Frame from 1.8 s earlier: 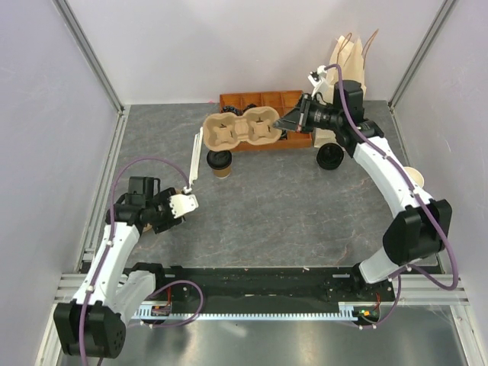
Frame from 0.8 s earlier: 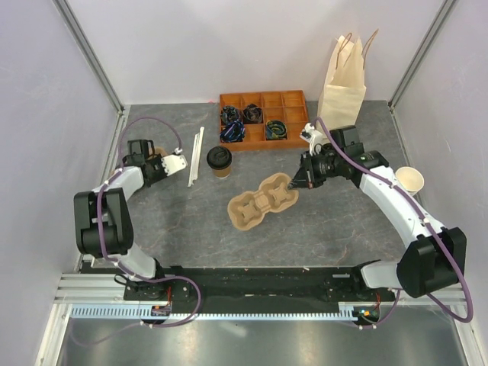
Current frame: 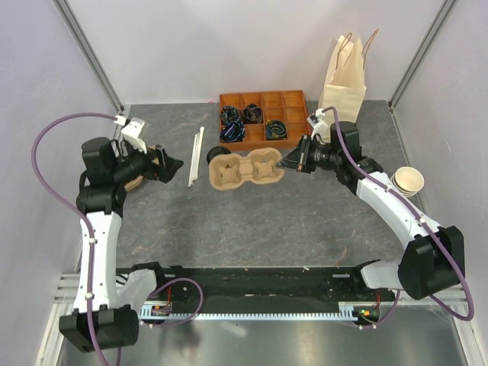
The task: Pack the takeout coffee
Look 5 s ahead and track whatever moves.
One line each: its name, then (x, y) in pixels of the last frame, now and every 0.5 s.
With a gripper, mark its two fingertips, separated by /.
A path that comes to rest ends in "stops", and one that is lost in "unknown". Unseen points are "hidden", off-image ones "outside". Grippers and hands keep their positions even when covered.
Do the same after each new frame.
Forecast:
brown pulp cup carrier: (246, 169) (233, 153) (237, 146) (238, 148) (234, 155) (233, 159) (234, 161) stops
robot's left gripper: (162, 153)/(182, 161) (186, 170)/(196, 166) (187, 163)/(195, 159) (188, 155)/(196, 151) (199, 155)/(205, 153) (200, 157)/(204, 156) (202, 160)/(202, 160) (204, 157)/(204, 157) stops
robot's right gripper: (277, 165)/(277, 165) (268, 155)/(268, 155) (267, 154)/(267, 154) (271, 150)/(271, 150) (265, 159)/(265, 159) (265, 162)/(265, 162) (262, 161)/(269, 164) (306, 112)/(325, 115) (357, 72)/(378, 80) (356, 75)/(368, 79) (368, 67)/(368, 67)

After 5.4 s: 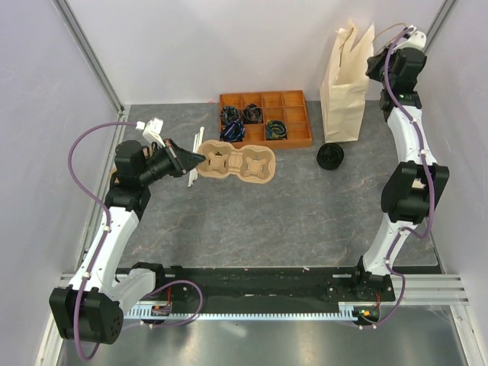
brown pulp cup carrier: (236, 162) (233, 158) (224, 154) (216, 151) (215, 151) (215, 150) (217, 150) (218, 153) (217, 154) (218, 153) (214, 134)
cream paper bag: (345, 88) (350, 45) (326, 98) (303, 153) (299, 173) (296, 185) (296, 185) (296, 185) (296, 185) (297, 186) (292, 181)
robot's left gripper: (204, 157)/(204, 157) (200, 153)/(200, 153) (185, 148)/(185, 148) (182, 148)/(182, 148) (181, 147)/(181, 147) (181, 147)/(181, 147) (182, 146)/(182, 146) (183, 148)/(183, 148) (183, 149)/(183, 149) (184, 148)/(184, 148) (181, 132)/(181, 132)
robot's right gripper: (372, 59)/(372, 59) (386, 17)/(386, 17) (362, 69)/(362, 69) (341, 130)/(341, 130) (317, 158)/(326, 163) (323, 145)/(350, 140) (309, 160)/(331, 145) (309, 123)/(329, 98) (291, 120)/(301, 104) (290, 135)/(293, 130) (292, 136)/(292, 136)

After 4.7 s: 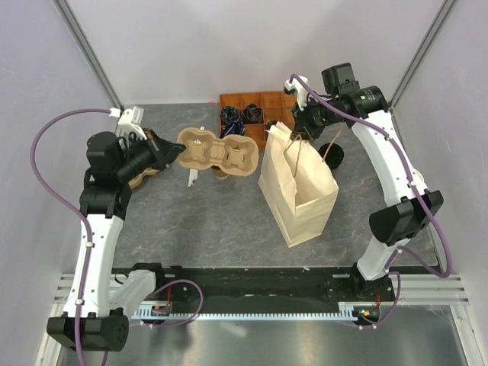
brown pulp cup carrier: (218, 152) (210, 120) (210, 99) (247, 113) (268, 122) (250, 143) (266, 158) (276, 160) (278, 162) (278, 166) (280, 169)
cream paper bag: (297, 187) (288, 177) (279, 172) (276, 179) (274, 181) (271, 174) (274, 177) (277, 177) (278, 181) (278, 184) (282, 185)
robot's left gripper: (184, 145)/(184, 145) (174, 112)/(174, 112) (173, 83)/(173, 83) (223, 87)/(223, 87) (247, 102)/(247, 102) (231, 125)/(231, 125) (262, 150)/(262, 150) (273, 153)/(273, 153) (277, 162)/(277, 162) (271, 155)/(271, 155) (279, 148)/(279, 148)
robot's right gripper: (292, 137)/(292, 137) (297, 134)/(297, 134) (298, 141)/(298, 141) (294, 141)/(294, 141) (290, 141)/(290, 141) (291, 139)/(291, 139) (290, 140)/(290, 140) (295, 143)/(295, 143) (298, 145)/(298, 145) (295, 154)/(295, 154) (295, 154)/(295, 154)

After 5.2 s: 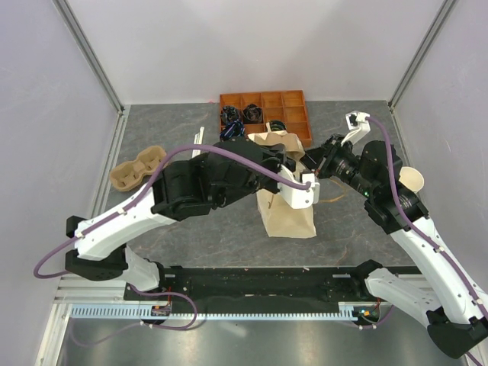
brown pulp cup carrier: (281, 169) (280, 171) (278, 175) (278, 189) (275, 194) (272, 193) (269, 208) (273, 220) (280, 226) (283, 227) (285, 228)
cream paper bag: (284, 185) (281, 185) (278, 188) (280, 191) (278, 191) (273, 190) (271, 206) (275, 217) (283, 226) (283, 228) (284, 231)
robot's left gripper: (285, 149)/(285, 149) (277, 162)/(277, 162) (275, 166)/(275, 166) (278, 182)/(278, 182) (279, 182)/(279, 182) (276, 177)/(276, 177) (273, 184)/(273, 184) (277, 198)/(277, 198) (286, 202)/(286, 202) (291, 205)/(291, 205) (292, 204)/(292, 204)
robot's right gripper: (296, 154)/(296, 154) (301, 154)/(301, 154) (298, 156)/(298, 156) (296, 159)/(296, 159) (297, 161)/(297, 161) (289, 164)/(289, 164) (280, 166)/(280, 166) (278, 177)/(289, 177) (298, 148)/(317, 140) (300, 171)/(311, 157) (304, 171)/(304, 171)

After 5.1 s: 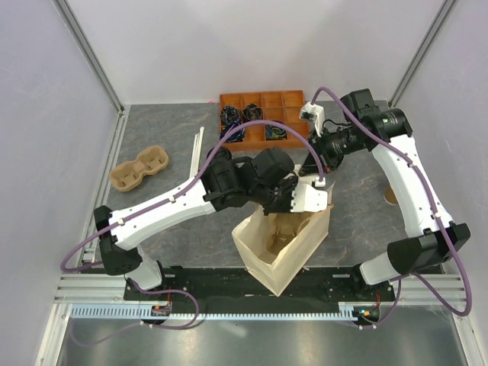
brown pulp cup carrier: (286, 228) (284, 231) (283, 234) (279, 234) (278, 232) (276, 229) (275, 229) (277, 229) (284, 224) (289, 224) (291, 224)
cream paper bag: (284, 231) (284, 235) (283, 239) (277, 238) (278, 236) (279, 229) (279, 221) (280, 217) (282, 220) (288, 219) (290, 218)
robot's left gripper: (293, 206)/(293, 206) (296, 219)/(296, 219) (295, 222)/(295, 222) (291, 226)/(291, 226) (295, 220)/(293, 226) (301, 203)/(296, 224) (305, 189)/(299, 217) (296, 181)/(293, 212) (249, 126)/(265, 156) (226, 126)/(244, 141) (230, 141)/(246, 153)
robot's right gripper: (299, 173)/(299, 173) (291, 177)/(291, 177) (285, 170)/(285, 170) (281, 175)/(281, 175) (278, 176)/(278, 176) (277, 177)/(277, 177) (277, 174)/(277, 174) (278, 170)/(278, 170) (291, 167)/(291, 167) (306, 164)/(317, 157) (307, 179)/(313, 147)

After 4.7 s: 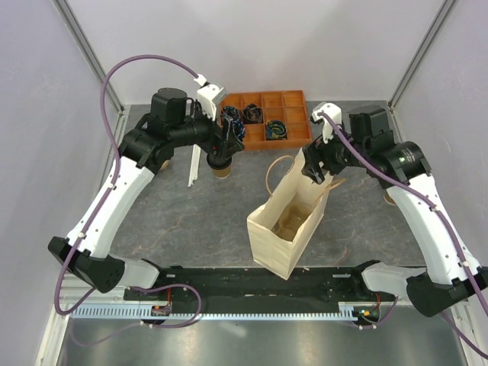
brown pulp cup carrier: (291, 224) (291, 224) (291, 224) (287, 222) (282, 219) (277, 217) hidden hidden hidden hidden hidden
cream paper bag: (290, 218) (290, 218) (290, 218) (285, 216) (282, 207) (282, 202) (281, 200) (281, 198) stops
robot's left gripper: (227, 134)/(244, 146) (230, 142)/(246, 153) (228, 149)/(245, 160) (222, 146)/(239, 156) (219, 146)/(237, 153) (213, 145)/(232, 155) (211, 142)/(230, 154) (212, 148)/(229, 160) stops
robot's right gripper: (303, 171)/(323, 153) (304, 185)/(303, 152) (289, 187)/(280, 157) (284, 175)/(282, 172) (288, 165)/(288, 165) (295, 164)/(295, 164) (296, 164)/(296, 164) (295, 163)/(295, 163) (295, 162)/(295, 162) (293, 161)/(293, 161) (291, 159)/(291, 159)

